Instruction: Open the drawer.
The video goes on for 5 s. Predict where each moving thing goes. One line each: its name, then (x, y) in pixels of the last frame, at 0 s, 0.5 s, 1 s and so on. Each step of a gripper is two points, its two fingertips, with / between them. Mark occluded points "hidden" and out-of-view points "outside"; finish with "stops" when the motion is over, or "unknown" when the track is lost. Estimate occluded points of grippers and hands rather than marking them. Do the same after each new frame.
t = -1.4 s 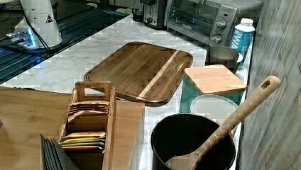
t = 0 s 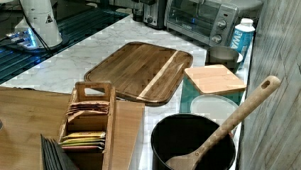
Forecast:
wooden drawer: hidden hidden hidden hidden hidden hidden hidden hidden (59, 117) (64, 109) (72, 96)
black robot gripper: outside outside (88, 39)/(106, 30) (83, 56)/(98, 44) (81, 71)/(94, 58) (81, 83)/(96, 71) (79, 88)/(94, 77) (76, 92)/(91, 82) (73, 96)/(89, 86) (78, 90)/(93, 81) (89, 76)/(103, 69)

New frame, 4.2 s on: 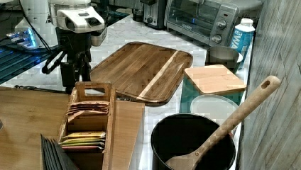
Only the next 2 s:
wooden drawer: (59, 117) (67, 104) (75, 91) (80, 83) (83, 79)
black robot gripper: (72, 98)/(87, 88) (82, 84)/(97, 76) (93, 71)/(106, 64) (99, 64)/(113, 57) (103, 61)/(117, 55)

